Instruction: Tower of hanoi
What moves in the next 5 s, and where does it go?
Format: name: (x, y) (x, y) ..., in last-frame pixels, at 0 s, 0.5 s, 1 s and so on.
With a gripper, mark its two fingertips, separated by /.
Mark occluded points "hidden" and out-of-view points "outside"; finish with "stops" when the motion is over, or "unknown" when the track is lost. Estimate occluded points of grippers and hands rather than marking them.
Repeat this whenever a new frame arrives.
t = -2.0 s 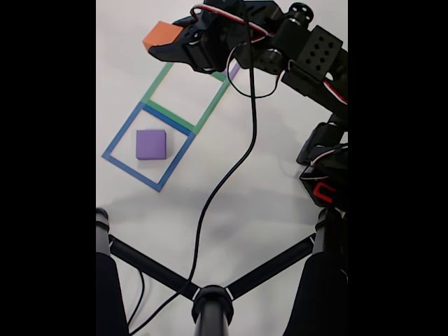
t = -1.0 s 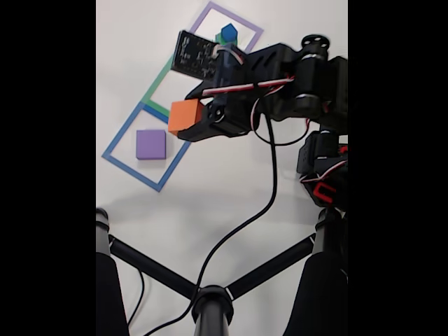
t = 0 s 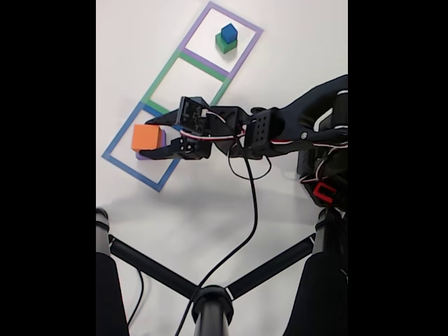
black robot gripper: (140, 153)/(146, 124) (140, 153)/(145, 125) (139, 154)/(145, 126) (139, 154)/(145, 127) (137, 157)/(143, 125) (162, 127)/(170, 99) (195, 88)/(204, 67) (227, 48)/(238, 36) (234, 43)/(248, 29) (229, 50)/(254, 32) (228, 44)/(258, 27)

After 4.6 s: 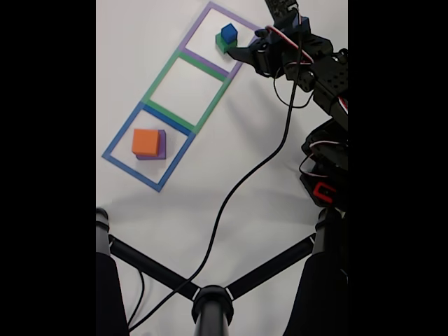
small blue cube: (229, 33) (229, 33) (229, 33) (229, 33) (229, 33) (230, 32) (232, 30) (223, 20) (217, 5) (237, 26) (224, 54)
black robot gripper: (228, 52)/(255, 32) (228, 42)/(258, 26) (220, 43)/(249, 25) (217, 41)/(244, 25) (218, 38)/(242, 25) (223, 36)/(241, 26) (225, 34)/(239, 27) (216, 25)/(231, 16) (209, 13)/(226, 1) (229, 37)/(247, 19) (217, 63)/(233, 47)

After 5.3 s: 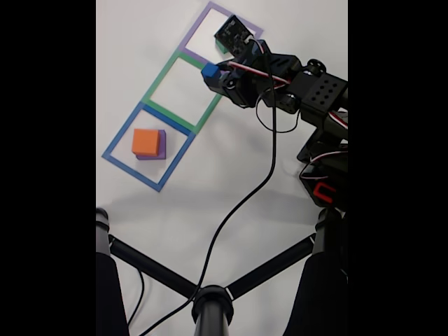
small blue cube: (211, 72) (199, 82) (196, 85) (195, 87) stops
black robot gripper: (204, 79)/(219, 65) (194, 89)/(206, 75) (191, 91)/(202, 79) (189, 93)/(200, 81) (179, 89)/(193, 71) (181, 81)/(197, 60) (229, 55)/(243, 40) (244, 46)/(262, 32) (236, 48)/(261, 32) (227, 51)/(261, 32) (220, 50)/(252, 31)

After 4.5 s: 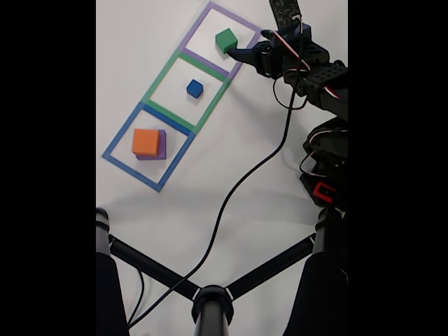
green cube: (226, 41) (226, 41) (226, 41) (226, 40) (229, 38) (223, 23) (225, 25) (225, 46) (212, 75) (181, 99) (150, 124)
black robot gripper: (227, 51)/(261, 32) (220, 50)/(252, 31) (213, 49)/(243, 31) (213, 43)/(236, 29) (218, 40)/(236, 29) (211, 28)/(231, 14) (212, 35)/(233, 14) (212, 59)/(232, 32) (199, 90)/(214, 60) (170, 113)/(181, 86) (141, 136)/(148, 111)

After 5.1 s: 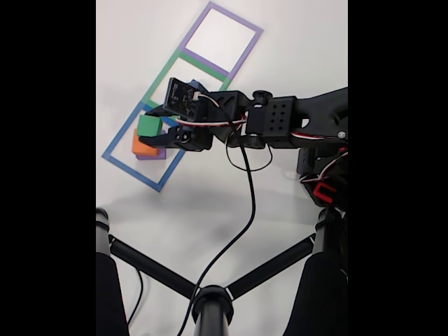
green cube: (149, 127) (143, 132) (143, 134) (144, 136) (142, 137) stops
black robot gripper: (139, 139)/(146, 114) (133, 144)/(139, 120) (134, 146)/(140, 123) (134, 147)/(140, 124) (130, 150)/(136, 122) (128, 143)/(134, 115) (149, 99)/(153, 88) (209, 71)/(215, 61) (217, 79)/(234, 57) (201, 96)/(222, 68) (194, 98)/(215, 70)

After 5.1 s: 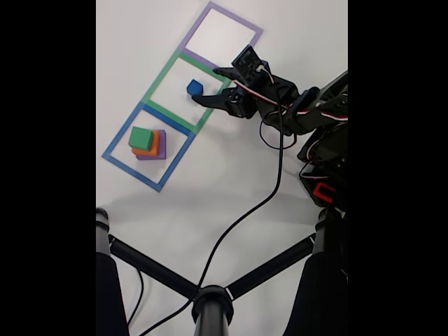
small blue cube: (195, 89) (195, 89) (195, 89) (195, 88) (191, 82) (185, 72) (189, 71) (195, 90) (173, 108) (151, 119) (143, 125)
black robot gripper: (193, 97)/(214, 70) (187, 101)/(207, 74) (185, 101)/(203, 77) (188, 95)/(201, 80) (185, 88)/(197, 74) (178, 80)/(192, 63) (181, 83)/(196, 61) (187, 103)/(199, 78) (167, 119)/(175, 97) (146, 129)/(151, 109) (137, 134)/(143, 115)

